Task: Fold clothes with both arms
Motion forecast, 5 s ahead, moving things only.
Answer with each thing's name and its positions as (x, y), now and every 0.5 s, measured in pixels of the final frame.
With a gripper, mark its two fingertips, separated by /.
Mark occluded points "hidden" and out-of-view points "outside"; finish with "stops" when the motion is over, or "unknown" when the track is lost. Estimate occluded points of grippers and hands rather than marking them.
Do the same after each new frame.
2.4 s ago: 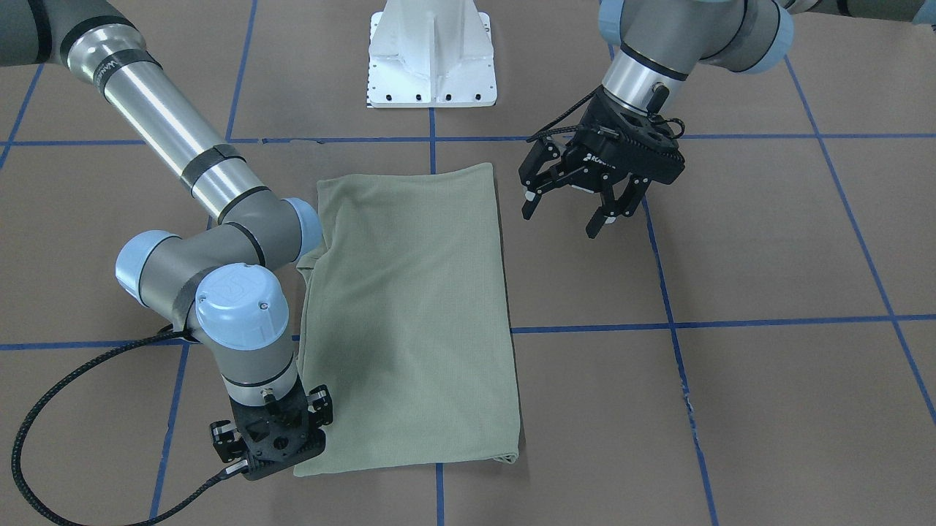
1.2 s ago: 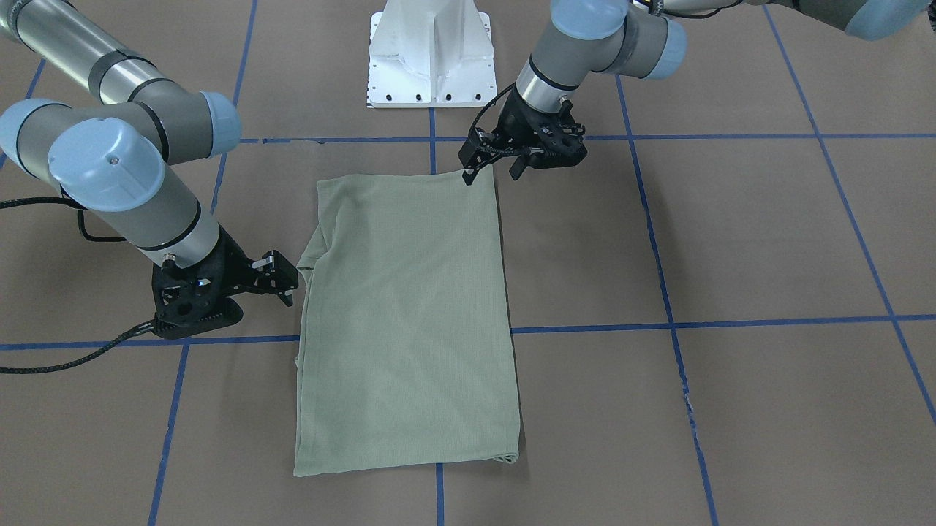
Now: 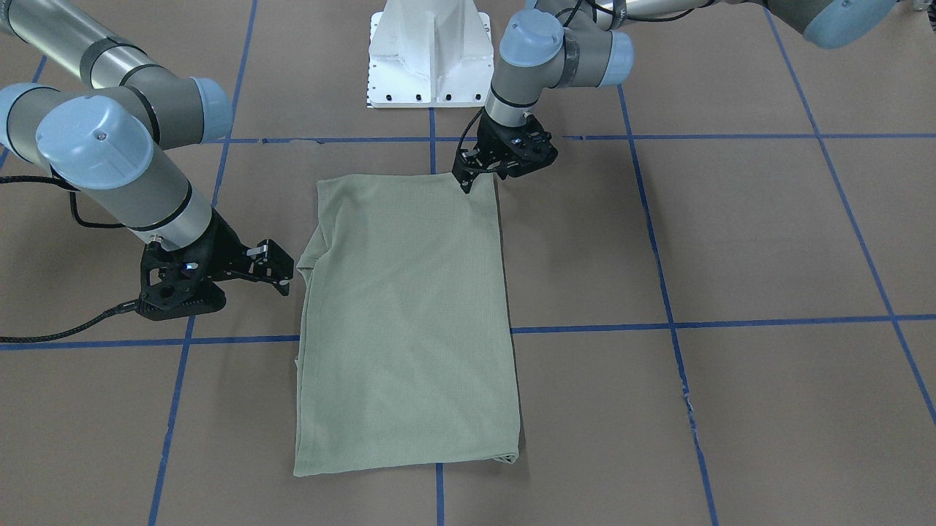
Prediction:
robot's left gripper: (499, 179)/(465, 191) (493, 179)/(468, 188) (488, 183)/(476, 187) (488, 179)/(475, 184) (479, 177)/(478, 178) (475, 159)/(474, 160) (475, 155)/(473, 155) stops
robot's right gripper: (285, 291)/(226, 301) (285, 291)/(226, 301) (285, 292)/(226, 301) (284, 292)/(225, 301) (285, 291)/(226, 300) (322, 236)/(270, 235) (367, 182)/(324, 173) (359, 179)/(319, 163) (370, 180)/(331, 163) (372, 187)/(333, 169) (370, 188)/(332, 170)

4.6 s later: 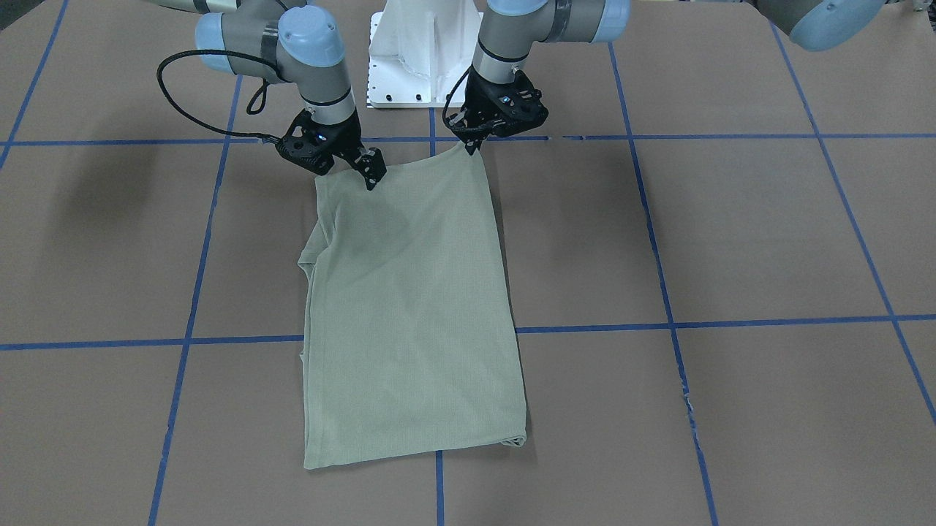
sage green garment: (411, 314) (411, 314) (411, 314) (411, 314) (411, 314) (411, 314) (411, 312) (410, 308) (413, 288) (418, 260) (420, 253)
robot's left gripper: (471, 152)/(470, 153) (471, 152)/(470, 153) (471, 152)/(470, 153) (471, 153)/(470, 153) (471, 153)/(470, 153) (471, 152)/(470, 153) (471, 152)/(470, 153) (471, 152)/(469, 153) (468, 146)/(467, 147) (452, 101)/(451, 101) (457, 60)/(456, 60)
robot's right gripper: (370, 188)/(332, 170) (370, 188)/(333, 170) (362, 186)/(342, 177) (365, 187)/(341, 175) (370, 187)/(332, 169) (369, 187)/(330, 168) (362, 185)/(341, 175) (355, 180)/(353, 179) (360, 173)/(358, 172) (371, 136)/(368, 135) (377, 95)/(375, 94)

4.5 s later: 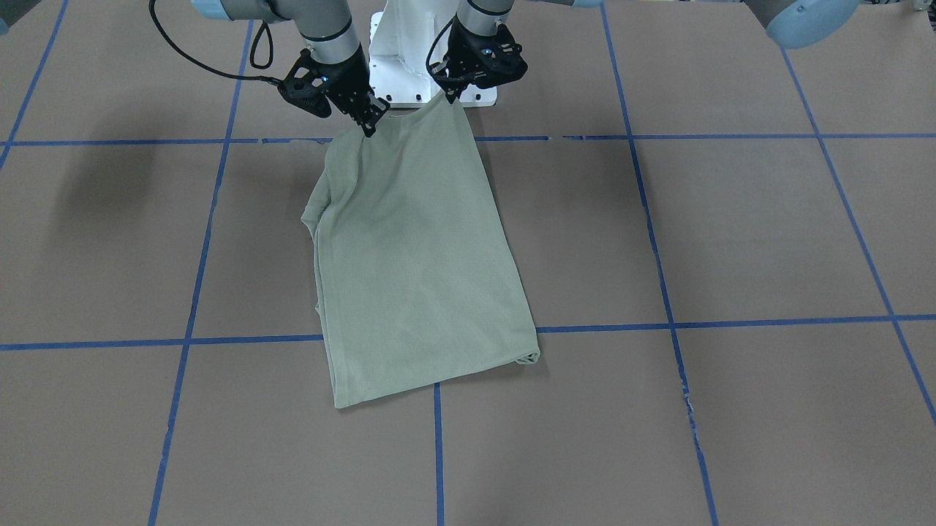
sage green garment: (418, 260) (420, 253) (422, 246) (424, 240) (426, 254) (428, 268) (430, 278) stops
robot's left gripper: (452, 102)/(451, 102) (457, 60)/(456, 60) (465, 74)/(463, 74) (489, 122)/(488, 122) (507, 186)/(505, 186) (514, 233)/(512, 234) (536, 283)/(520, 290) (593, 309)/(548, 326) (659, 319)/(609, 332) (743, 324)/(689, 333) (772, 326)/(717, 335)
robot's right gripper: (370, 138)/(368, 137) (377, 95)/(375, 95) (377, 97)/(375, 96) (376, 150)/(374, 149) (388, 236)/(386, 235) (394, 283)/(391, 281) (389, 301)/(380, 295) (400, 338)/(363, 311) (422, 316)/(380, 293) (444, 277)/(392, 269) (454, 276)/(402, 280)

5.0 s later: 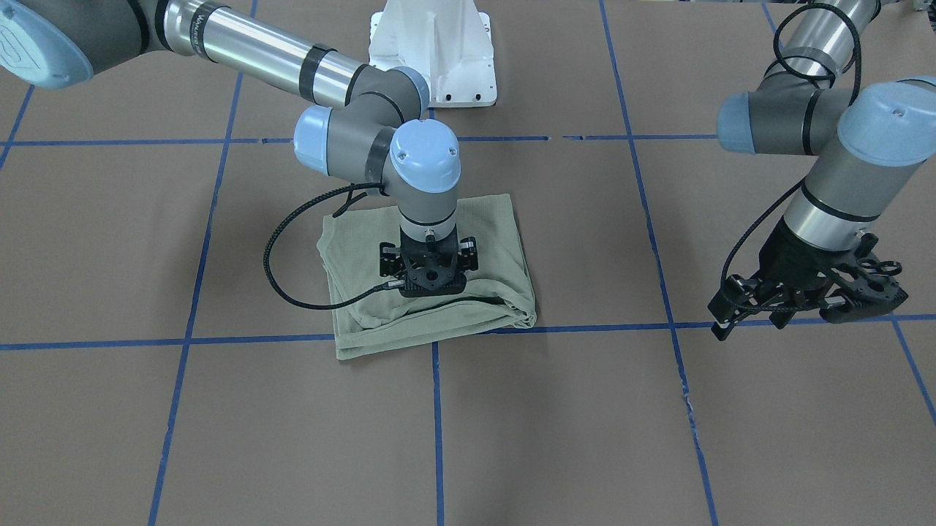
robot's left gripper: (773, 326)/(719, 336) (792, 328)/(738, 338) (800, 329)/(745, 340) (866, 324)/(805, 325) outside/(923, 291) outside outside outside outside outside outside
robot's right gripper: (454, 278)/(403, 282) (458, 323)/(405, 328) (453, 370)/(396, 376) (392, 370)/(328, 378) (176, 344)/(104, 359) outside outside outside outside outside outside

